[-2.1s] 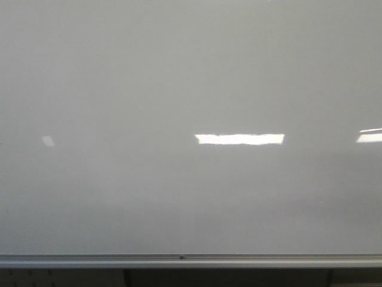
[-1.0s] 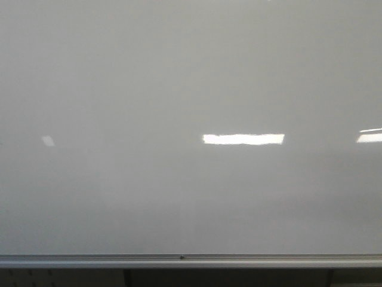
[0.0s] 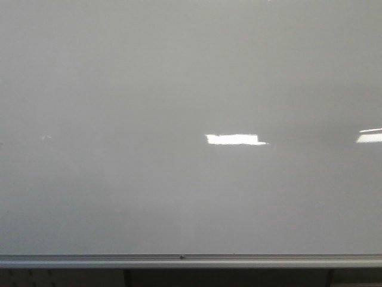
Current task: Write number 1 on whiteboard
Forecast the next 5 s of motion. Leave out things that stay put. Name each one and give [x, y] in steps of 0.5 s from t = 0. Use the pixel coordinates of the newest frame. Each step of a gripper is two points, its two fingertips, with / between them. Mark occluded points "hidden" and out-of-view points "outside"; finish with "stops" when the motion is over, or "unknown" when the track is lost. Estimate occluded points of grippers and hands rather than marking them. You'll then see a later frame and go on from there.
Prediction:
taped black-ink marker: hidden hidden hidden hidden hidden hidden hidden hidden [61, 151] [152, 114] [163, 98]
left gripper: outside outside outside outside outside outside outside outside [51, 185]/[59, 173] [133, 164]/[145, 149] [146, 150]/[158, 133]
right gripper: outside outside outside outside outside outside outside outside outside [347, 38]/[352, 0] [266, 42]/[257, 0]

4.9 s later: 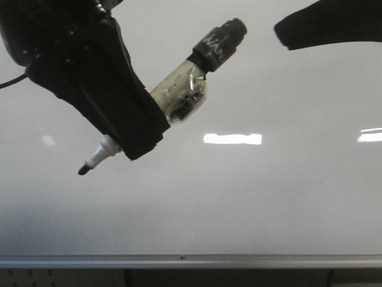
taped black-ink marker: [164, 97] [163, 98] [162, 98] [161, 98] [183, 87] [257, 53] [293, 23] [268, 26] [244, 28] [223, 32] [223, 42]
left gripper: [146, 150]/[158, 133] [146, 151]/[158, 133] [146, 151]/[158, 134] [145, 152]/[157, 134] [151, 146]/[163, 129] [142, 132]/[152, 115] [102, 83]/[108, 70] outside outside outside outside
right gripper: [281, 37]/[275, 0] [207, 60]/[185, 2] [197, 72]/[177, 25] [200, 75]/[187, 46] [215, 68]/[204, 51] [285, 29]/[272, 21] [318, 4]/[308, 1] [290, 8]/[280, 5] [261, 11]/[251, 9] [237, 16]/[227, 14] [237, 26]/[226, 23]

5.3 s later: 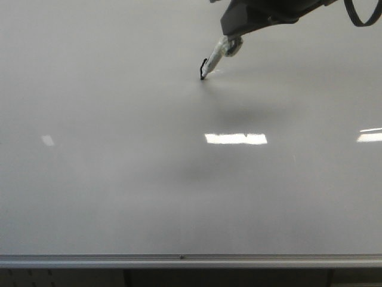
taped black-ink marker: [223, 48] [225, 100] [201, 13] [178, 24] [159, 32] [156, 34] [153, 35] hidden hidden hidden hidden
left gripper: outside outside outside outside [169, 133]/[178, 108] [158, 119]/[166, 96] [149, 108]/[156, 87] outside outside outside outside
right gripper: [236, 32]/[226, 29] [240, 85]/[227, 83] outside outside outside outside outside outside outside outside outside

